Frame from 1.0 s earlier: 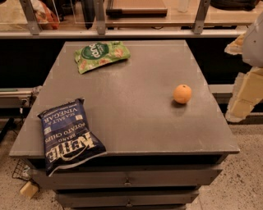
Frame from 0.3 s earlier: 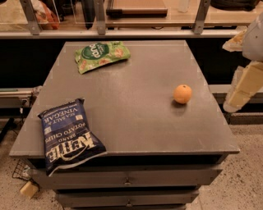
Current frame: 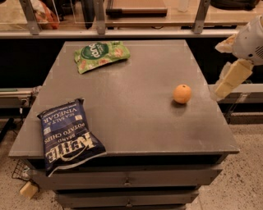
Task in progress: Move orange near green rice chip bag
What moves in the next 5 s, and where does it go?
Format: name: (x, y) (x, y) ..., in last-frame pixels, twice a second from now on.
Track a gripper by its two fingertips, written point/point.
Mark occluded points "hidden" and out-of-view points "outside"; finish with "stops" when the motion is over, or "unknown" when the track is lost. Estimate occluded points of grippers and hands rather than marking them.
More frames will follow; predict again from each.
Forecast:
orange: (182, 94) (182, 94) (182, 94) (182, 94) (182, 94) (183, 91) (187, 82) (188, 73) (178, 72) (150, 71) (127, 67)
robot gripper: (214, 97)/(216, 48) (203, 102)/(210, 58) (193, 106)/(203, 69) (183, 111)/(194, 76) (176, 109)/(187, 79) (181, 100)/(185, 83) (184, 91)/(188, 75) (185, 82)/(189, 66) (175, 82)/(180, 66) (147, 80)/(153, 64) (124, 76)/(130, 61)

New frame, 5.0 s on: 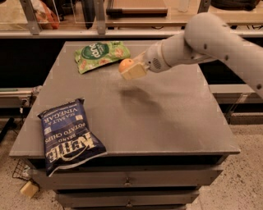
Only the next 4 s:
orange: (127, 67) (123, 63) (118, 58) (116, 55) (118, 56) (120, 60) (119, 61) (124, 63) (131, 63)
robot gripper: (124, 76)/(130, 61) (119, 72)/(125, 57) (115, 67)/(121, 53) (112, 64)/(118, 51) (114, 64)/(120, 51) (111, 71)/(121, 47) (112, 75)/(123, 48) (120, 70)/(133, 43) (136, 60)/(150, 35)

